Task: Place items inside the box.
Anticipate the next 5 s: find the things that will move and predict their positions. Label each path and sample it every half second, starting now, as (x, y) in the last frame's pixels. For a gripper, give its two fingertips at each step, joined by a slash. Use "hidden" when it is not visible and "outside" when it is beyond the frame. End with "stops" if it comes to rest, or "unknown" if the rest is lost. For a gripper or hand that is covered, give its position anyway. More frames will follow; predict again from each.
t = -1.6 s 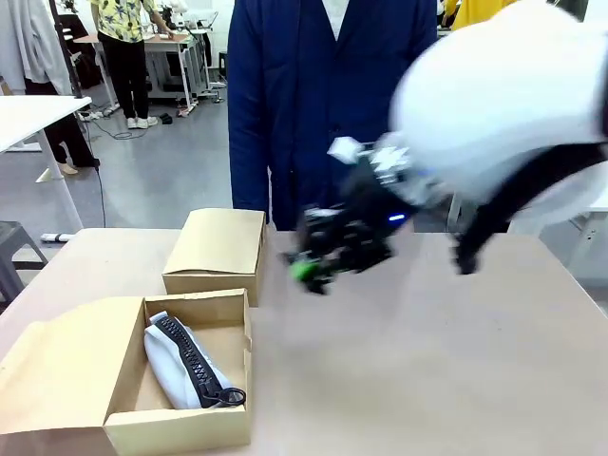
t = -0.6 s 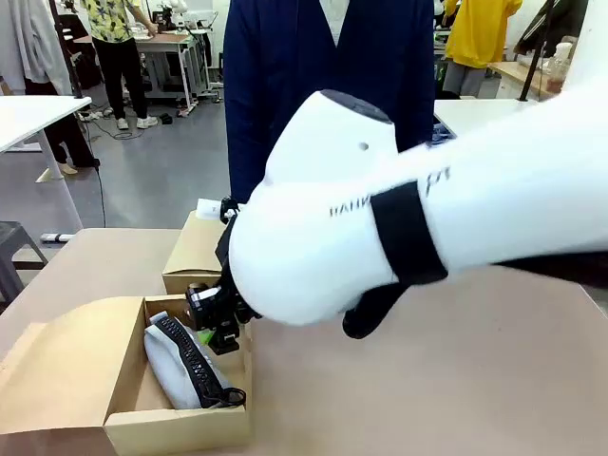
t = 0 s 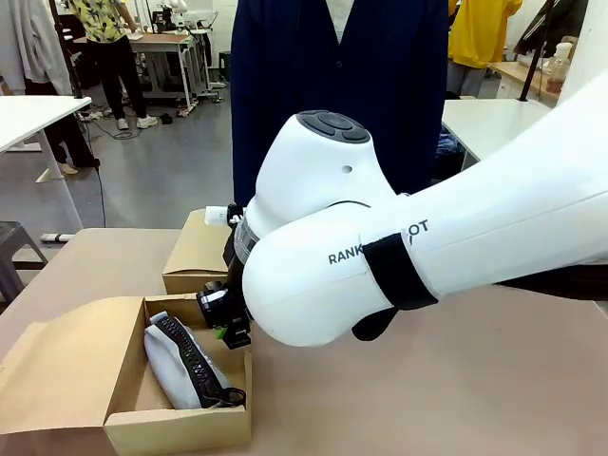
black stapler: (225, 332) (227, 342) (228, 353) (229, 359) stops
robot's right gripper: (249, 324)/(209, 332) (246, 319)/(200, 326) (276, 301)/(223, 297) (450, 274)/(433, 238) (565, 297)/(570, 242) (550, 288)/(551, 236) stops

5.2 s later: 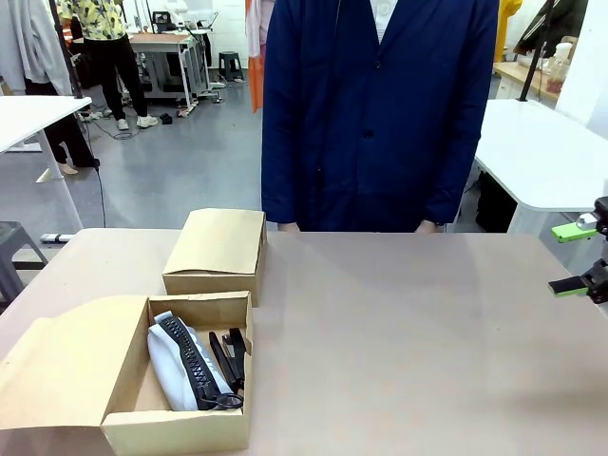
cardboard box with hinged lid: (135, 373) (135, 373) (135, 373) (135, 373) (134, 372) (131, 367) (129, 357) (141, 356) (161, 365) (181, 373) (185, 370)
robot's left gripper: outside outside (12, 347)/(20, 305) (23, 366)/(33, 325) (42, 367)/(51, 328) (58, 356)/(73, 316) (32, 327)/(58, 285) (10, 304)/(58, 250) (120, 350)/(162, 304) (168, 392)/(206, 349) (167, 388)/(205, 344)

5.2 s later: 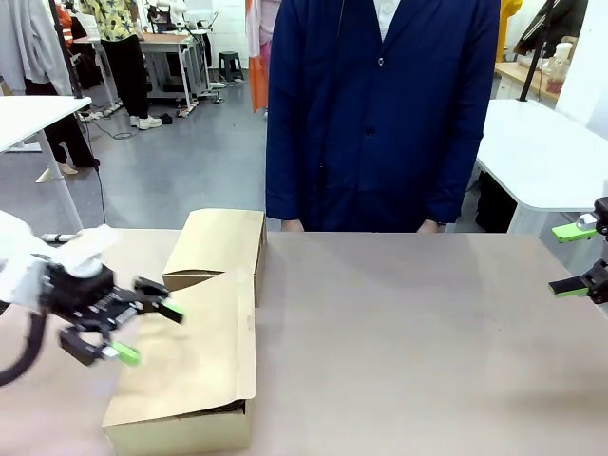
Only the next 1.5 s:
robot's left gripper: (146, 368)/(187, 325) outside/(33, 316) outside outside

